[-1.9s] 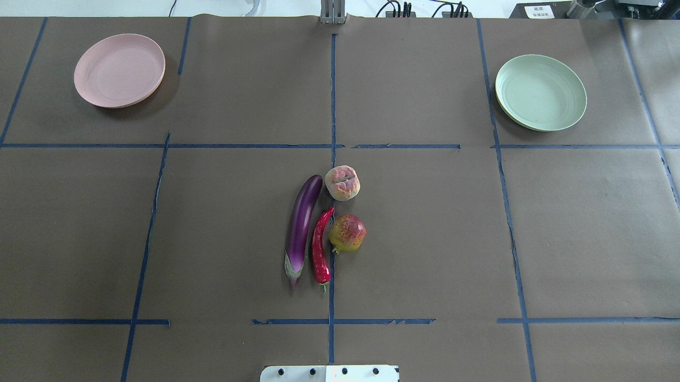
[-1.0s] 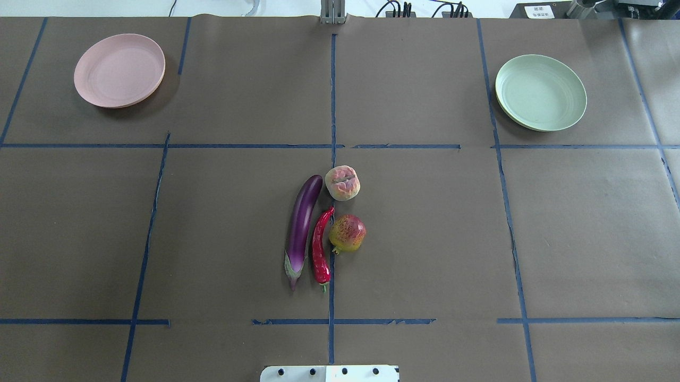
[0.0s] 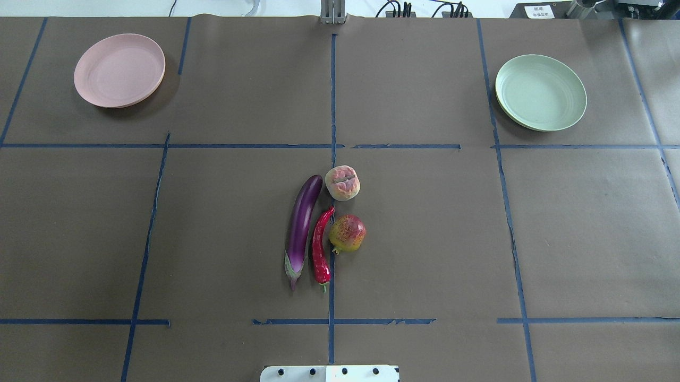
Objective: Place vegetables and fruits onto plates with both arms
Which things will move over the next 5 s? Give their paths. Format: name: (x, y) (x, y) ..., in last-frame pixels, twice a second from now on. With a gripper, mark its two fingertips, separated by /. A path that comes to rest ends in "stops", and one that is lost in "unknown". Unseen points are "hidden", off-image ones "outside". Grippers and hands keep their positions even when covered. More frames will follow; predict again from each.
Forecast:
red-green pomegranate: (347, 232) (347, 232) (347, 232) (347, 232) (347, 232) (347, 232) (354, 228) (388, 211) (452, 172) (541, 115) (565, 96)
robot's right gripper: outside (668, 151)/outside (541, 151)/(583, 157) (403, 195)/(446, 206) (342, 220)/(381, 236) (331, 223)/(368, 240) (327, 223)/(363, 239) (351, 217)/(380, 230) (439, 163)/(473, 172) (532, 110)/(566, 110) (552, 99)/(583, 99)

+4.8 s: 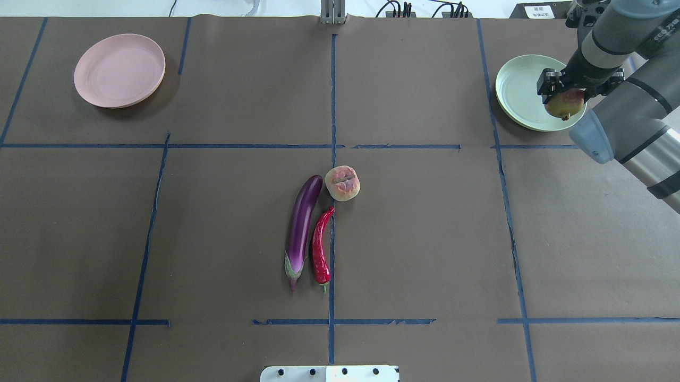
red-green pomegranate: (565, 100) (564, 91) (562, 83) (562, 80) (563, 82) (565, 85) (565, 82) (564, 74) stops
purple eggplant: (301, 229) (301, 229) (301, 229) (301, 229) (301, 229) (301, 229) (302, 229) (305, 228) (305, 226) (267, 182) (228, 139)
robot's left gripper: outside outside outside (106, 150)/(138, 156) (245, 191)/(280, 198) (285, 229)/(322, 241) (290, 228)/(327, 240) (293, 221)/(331, 231) (286, 210)/(315, 218) (293, 208)/(307, 212) (230, 136)/(245, 136)
robot's right gripper: (548, 99)/(580, 99) (555, 100)/(586, 100) (564, 87)/(604, 88) (591, 71)/(631, 74) (597, 75)/(636, 78) (597, 78)/(635, 82) (599, 82)/(637, 86) stops

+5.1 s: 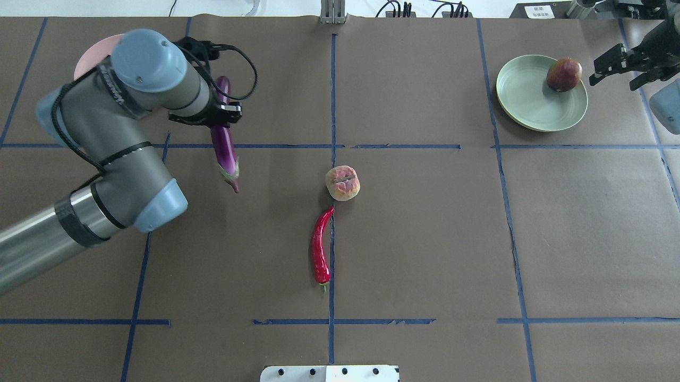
purple eggplant: (222, 132) (126, 99) (104, 82) (105, 77) (105, 76) (105, 76) (105, 76) (105, 76) (105, 76) hidden hidden
pale pink peach: (342, 183) (342, 183) (342, 183) (342, 183) (342, 183) (342, 182) (343, 181) (369, 156) (396, 130) (467, 106) (537, 81)
robot's left gripper: (210, 124)/(224, 124) (107, 88)/(121, 84) (92, 76)/(106, 72) (90, 75)/(125, 63) (90, 77)/(125, 64) (90, 77)/(125, 64) (91, 76)/(126, 63) (92, 76)/(128, 63) (123, 84)/(157, 71) (182, 114)/(216, 99) (204, 128)/(237, 112)
robot's right gripper: (590, 84)/(628, 88) (536, 104)/(573, 106) (444, 128)/(482, 135) (369, 160)/(408, 172) (337, 173)/(374, 186) (326, 175)/(362, 188) (323, 180)/(359, 193) (329, 182)/(357, 191) (381, 132)/(408, 142) (483, 84)/(513, 87) (530, 83)/(560, 84)

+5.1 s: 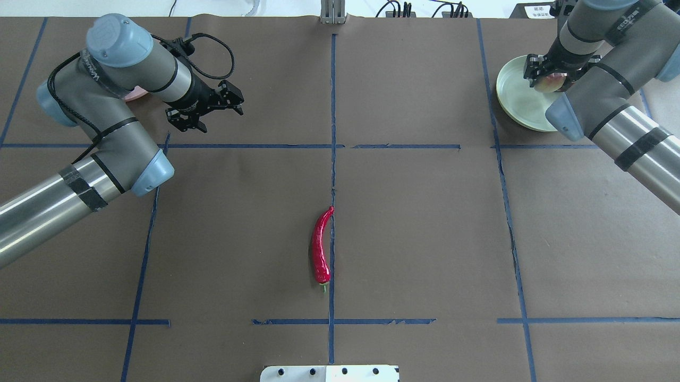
pale pink peach: (548, 77) (545, 90) (540, 101) (526, 105) stops
red chili pepper: (320, 248) (320, 248) (320, 248) (320, 248) (320, 248) (319, 249) (318, 234) (244, 135) (164, 73) (129, 58) (132, 60)
robot's left gripper: (208, 130)/(241, 114) (250, 159)/(285, 146) (286, 190)/(324, 184) (295, 221)/(334, 223) (303, 239)/(333, 242) (309, 244)/(327, 246) (312, 231)/(320, 231) (238, 135)/(246, 133) (153, 71)/(161, 68) (115, 52)/(125, 48) (97, 47)/(130, 33)
robot's right gripper: (532, 85)/(562, 85) (535, 82)/(575, 81) (558, 62)/(599, 60) (569, 62)/(608, 62) (570, 64)/(609, 65) (570, 65)/(609, 66) (568, 68)/(607, 70) (573, 73)/(612, 75) (579, 82)/(617, 85) stops

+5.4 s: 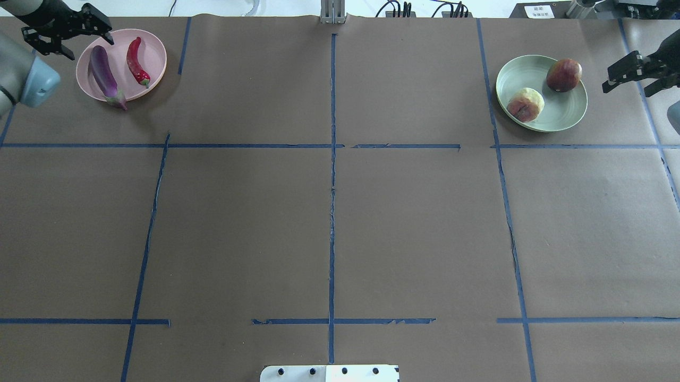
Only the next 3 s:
robot's left gripper: (74, 56)/(111, 43) outside/(19, 55) outside outside outside stops
robot's right gripper: (604, 89)/(643, 93) (675, 95)/outside outside outside outside outside outside

